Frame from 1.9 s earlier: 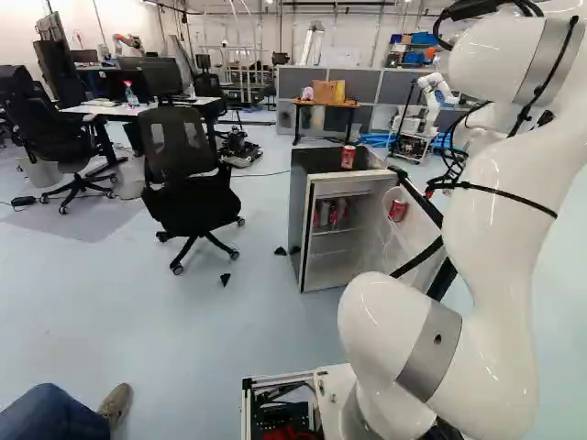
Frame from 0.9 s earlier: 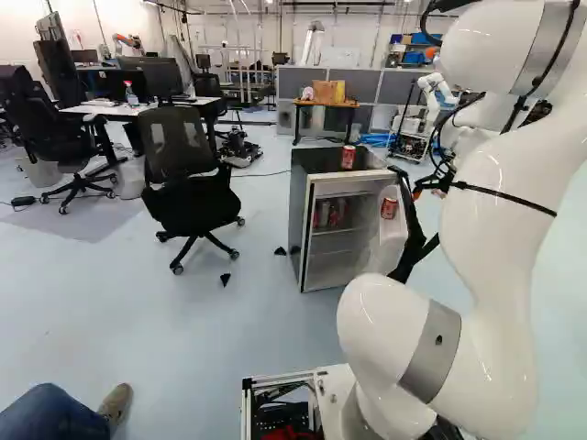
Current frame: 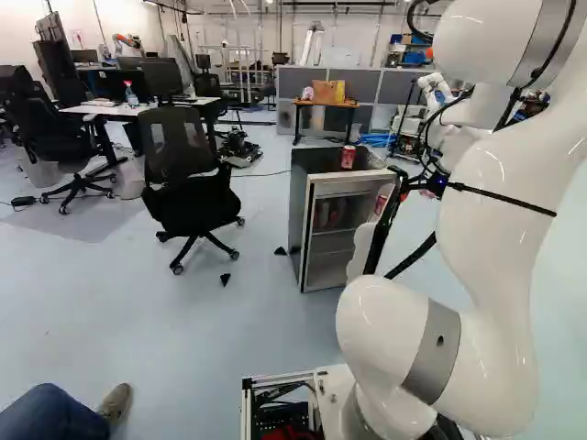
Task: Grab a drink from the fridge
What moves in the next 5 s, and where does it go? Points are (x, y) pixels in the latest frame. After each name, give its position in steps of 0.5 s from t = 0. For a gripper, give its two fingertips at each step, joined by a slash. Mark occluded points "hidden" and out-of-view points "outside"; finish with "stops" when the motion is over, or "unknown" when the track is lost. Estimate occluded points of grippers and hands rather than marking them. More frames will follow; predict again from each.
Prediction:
black mini fridge door: (378, 255) (372, 254) (366, 254) (361, 252) (357, 250) (354, 247) (354, 244) stops
robot's right gripper: (402, 202)/(434, 226) (395, 203)/(427, 227) (388, 206)/(422, 228) (381, 210)/(416, 230) (373, 218)/(409, 236) (367, 217)/(404, 232) (359, 215)/(396, 224) (350, 214)/(388, 219) (345, 212)/(381, 214) (341, 210)/(376, 210) (339, 208)/(374, 208)

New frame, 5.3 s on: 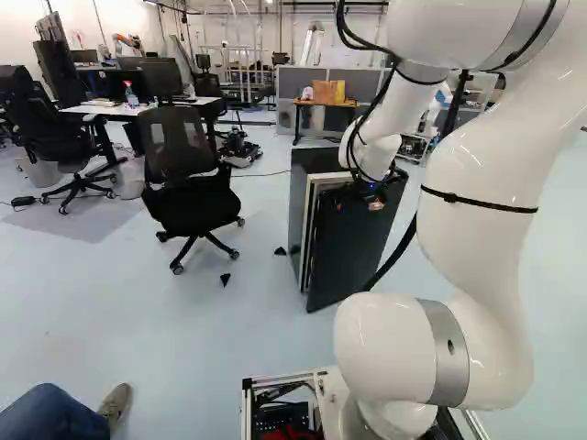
robot's right gripper: (338, 207)/(373, 207) (338, 206)/(372, 205) (337, 203)/(370, 202) (336, 200)/(369, 200) (335, 199)/(367, 198) (334, 197)/(366, 197) (333, 195)/(365, 194) (333, 193)/(365, 192) (335, 197)/(368, 197) (337, 190)/(371, 190) (337, 174)/(371, 174)

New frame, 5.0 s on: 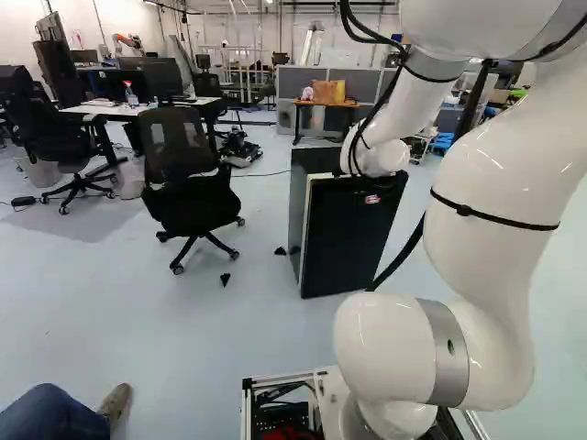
robot's right gripper: (337, 174)/(371, 174) (337, 161)/(371, 161) (337, 154)/(371, 154) (338, 151)/(370, 151) (338, 150)/(369, 150) (337, 155)/(367, 156) (336, 154)/(366, 155) (338, 154)/(363, 154) (344, 153)/(355, 153) (345, 145)/(357, 146) (346, 143)/(357, 143)

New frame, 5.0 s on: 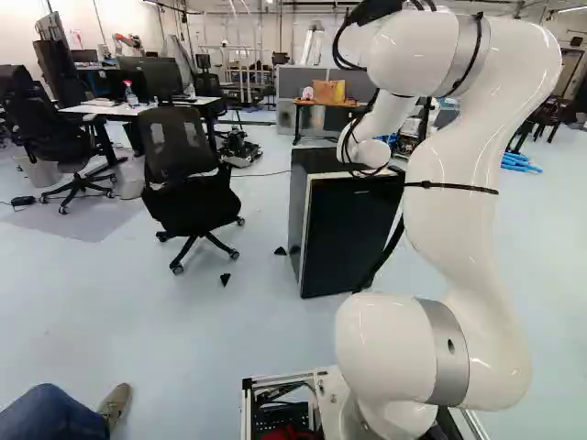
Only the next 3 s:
robot's right gripper: (346, 143)/(357, 143) (343, 144)/(355, 144) (338, 146)/(350, 146) (330, 152)/(343, 152) (322, 165)/(336, 165) (317, 180)/(332, 179) (315, 192)/(330, 191)

